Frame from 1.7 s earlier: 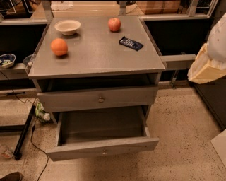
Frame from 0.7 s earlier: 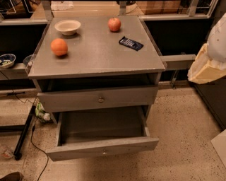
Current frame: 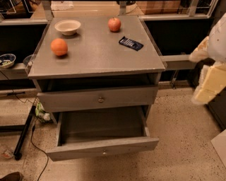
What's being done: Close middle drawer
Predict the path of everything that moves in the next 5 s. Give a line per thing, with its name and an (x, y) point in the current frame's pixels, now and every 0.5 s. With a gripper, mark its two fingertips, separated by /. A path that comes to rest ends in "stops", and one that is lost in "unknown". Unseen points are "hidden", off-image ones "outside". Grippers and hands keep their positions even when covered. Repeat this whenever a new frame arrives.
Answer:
robot gripper: (191, 58)/(196, 101) (190, 62)/(194, 97) (190, 65)/(192, 92) (187, 71)/(188, 91) (181, 83)/(182, 96) (175, 94)/(176, 101) (165, 110)/(166, 114) (154, 125)/(155, 129) (151, 133)/(153, 136) (150, 141)/(151, 145) (147, 148)/(148, 152)

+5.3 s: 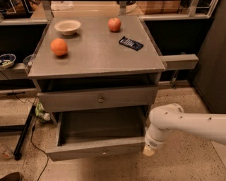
gray wooden drawer with knob: (102, 133) (102, 133) (102, 133) (102, 133) (102, 133) (102, 131) (102, 131) (102, 130) (102, 129) stops
robot gripper: (145, 151)/(146, 154) (143, 154)/(145, 157) (142, 157)/(143, 160) (139, 155)/(140, 158) (136, 151)/(137, 154) (135, 149)/(136, 152) (135, 149)/(136, 152) (134, 148)/(135, 151) (133, 147)/(135, 150) (133, 145)/(135, 149) (133, 144)/(134, 147)

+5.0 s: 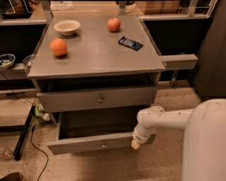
gray wooden drawer with knob: (101, 128) (102, 127) (102, 126) (102, 126) (101, 126) (101, 125) (101, 125) (101, 124) (101, 123) stops
robot gripper: (133, 144)/(134, 147) (132, 143)/(133, 146) (132, 142)/(133, 145) (131, 142)/(133, 145) (131, 141)/(133, 144) (131, 140)/(133, 144) (131, 139)/(133, 142) (130, 138)/(132, 141) (130, 137)/(132, 140) (129, 136)/(131, 139) (129, 135)/(130, 138)

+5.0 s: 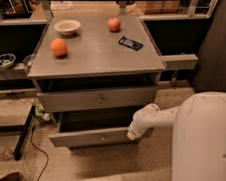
gray wooden drawer with knob: (101, 122) (101, 121) (101, 120) (101, 118) (101, 117) (100, 115) (100, 112) stops
robot gripper: (129, 135)/(130, 138) (128, 134)/(130, 137) (126, 132)/(127, 135) (123, 129)/(125, 132) (123, 128)/(125, 131) (125, 124)/(121, 136) (126, 120)/(117, 141) (126, 121)/(118, 139) (124, 126)/(121, 134) (123, 126)/(122, 131) (121, 126)/(123, 129)

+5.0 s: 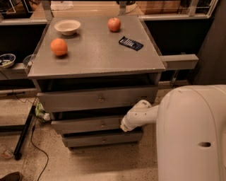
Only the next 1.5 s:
robot gripper: (121, 126)/(123, 129) (121, 123)/(122, 126) (121, 121)/(122, 124) (121, 119)/(122, 122)

